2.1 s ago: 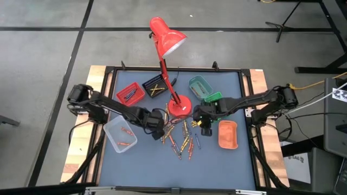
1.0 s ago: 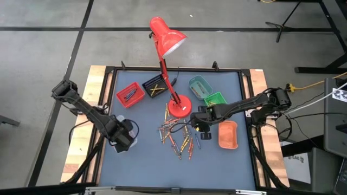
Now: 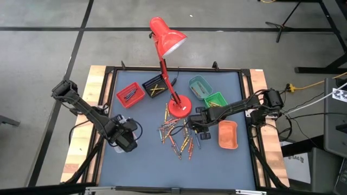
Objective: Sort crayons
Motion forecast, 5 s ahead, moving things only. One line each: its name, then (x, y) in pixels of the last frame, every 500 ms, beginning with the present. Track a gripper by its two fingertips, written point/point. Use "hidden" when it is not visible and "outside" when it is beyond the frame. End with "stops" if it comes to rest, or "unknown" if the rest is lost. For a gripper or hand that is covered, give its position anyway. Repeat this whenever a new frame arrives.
robot's left gripper: (130, 132)/(131, 135) (130, 132)/(131, 135) (130, 132)/(131, 134) (135, 131)/(136, 134) (144, 129)/(145, 132) (148, 129)/(149, 132) (156, 128)/(157, 131) (161, 125)/(161, 129) (162, 123)/(162, 126) stops
robot's right gripper: (199, 127)/(198, 123) (199, 127)/(198, 123) (199, 127)/(197, 123) (199, 128)/(198, 124) (199, 127)/(198, 127) (195, 128)/(194, 127) (179, 126)/(179, 126) (166, 125)/(166, 124) (163, 124)/(163, 124) stops

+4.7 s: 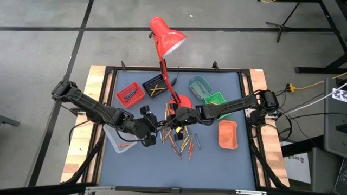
yellow crayon: (164, 124) (164, 124) (162, 121) hidden (159, 89) (159, 88) (157, 89) stops
robot's left gripper: (162, 124)/(162, 125) (162, 124)/(162, 125) (160, 122)/(161, 122) (157, 105)/(157, 105) (152, 86)/(152, 86) (151, 85)/(151, 85) stops
robot's right gripper: (163, 124)/(163, 124) (163, 125)/(163, 123) (168, 124)/(168, 119) (179, 125)/(179, 120) (180, 125)/(179, 120) (186, 125)/(185, 120) (194, 125)/(193, 121) (198, 124)/(197, 120) stops

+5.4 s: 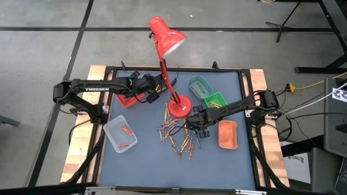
robot's left gripper: (150, 84)/(152, 86) (150, 84)/(152, 86) (150, 84)/(152, 86) (150, 84)/(152, 86) (150, 84)/(152, 86) (150, 84)/(152, 86) (150, 84)/(152, 86) (150, 84)/(152, 86) (150, 84)/(152, 86) (157, 98)/(158, 101) (160, 119)/(161, 122)
robot's right gripper: (198, 125)/(197, 120) (197, 128)/(196, 123) (197, 127)/(196, 123) (197, 128)/(196, 124) (197, 128)/(197, 126) (197, 127)/(196, 126) (202, 120)/(202, 120) (211, 112)/(211, 112) (214, 105)/(215, 104) (215, 105)/(215, 102) (213, 105)/(214, 101)

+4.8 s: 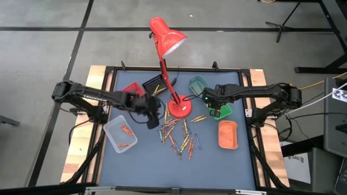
robot's left gripper: (159, 112)/(160, 114) (163, 128)/(163, 131) (162, 128)/(163, 131) (162, 128)/(163, 130) (162, 129)/(162, 129) (164, 129)/(164, 129) stops

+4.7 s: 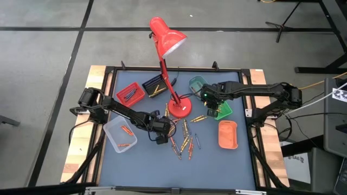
gray crayon: hidden hidden hidden (194, 110) (195, 109) (196, 107) (197, 103) (198, 99) (199, 96) hidden hidden
robot's left gripper: (165, 127)/(165, 128) (166, 127)/(166, 128) (182, 124)/(182, 124) (192, 112)/(192, 112) (194, 110)/(194, 110) (194, 108)/(194, 108) (194, 108)/(194, 108) (194, 108)/(194, 108) (191, 107)/(192, 110) (186, 111)/(187, 115) (179, 124)/(180, 127)
robot's right gripper: (209, 106)/(210, 102) (209, 105)/(210, 102) (203, 102)/(204, 98) (199, 107)/(198, 103) (199, 108)/(198, 104) (198, 108)/(197, 104) (198, 108)/(197, 104) (197, 106)/(197, 106) (201, 95)/(201, 95) (204, 87)/(204, 86) (200, 88)/(201, 87)

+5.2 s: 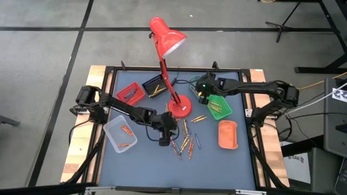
orange crayon: (172, 140) (172, 140) (172, 140) (172, 140) (172, 140) (172, 140) (168, 137) (163, 133) hidden hidden hidden
robot's left gripper: (176, 132)/(176, 135) (175, 138)/(173, 141) (173, 138)/(171, 141) (172, 135)/(170, 139) (170, 135)/(168, 138) (169, 136)/(169, 138) (170, 136)/(170, 136) (152, 134)/(152, 134) (123, 135)/(123, 135) (118, 133)/(119, 135) (128, 131)/(128, 134)
robot's right gripper: (200, 89)/(201, 86) (199, 90)/(201, 86) (200, 90)/(201, 86) (200, 90)/(201, 86) (200, 90)/(201, 86) (200, 90)/(201, 86) (200, 90)/(201, 86) (199, 92)/(200, 88) (192, 108)/(193, 104) (194, 131)/(194, 127) (196, 142)/(198, 138)

